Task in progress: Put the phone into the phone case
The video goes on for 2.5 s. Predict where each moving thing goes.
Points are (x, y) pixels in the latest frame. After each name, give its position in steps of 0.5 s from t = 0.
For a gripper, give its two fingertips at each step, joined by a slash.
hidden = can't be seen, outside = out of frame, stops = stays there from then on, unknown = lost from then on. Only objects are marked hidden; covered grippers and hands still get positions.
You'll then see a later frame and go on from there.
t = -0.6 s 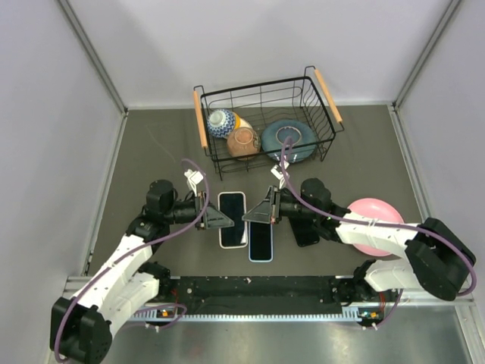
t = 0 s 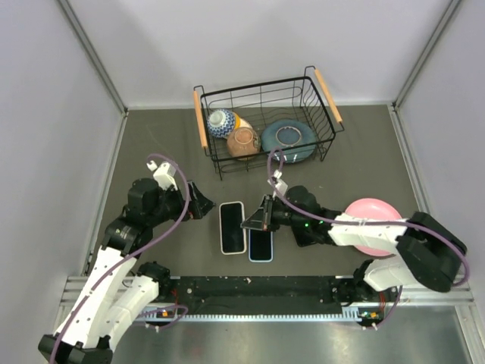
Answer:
phone in cream case: (233, 227) (229, 239) stops
robot's right gripper: (242, 225)/(242, 225) (237, 236)/(238, 236) (237, 229)/(245, 230) (254, 208)/(276, 205) (293, 203)/(312, 196) (298, 206)/(317, 199)

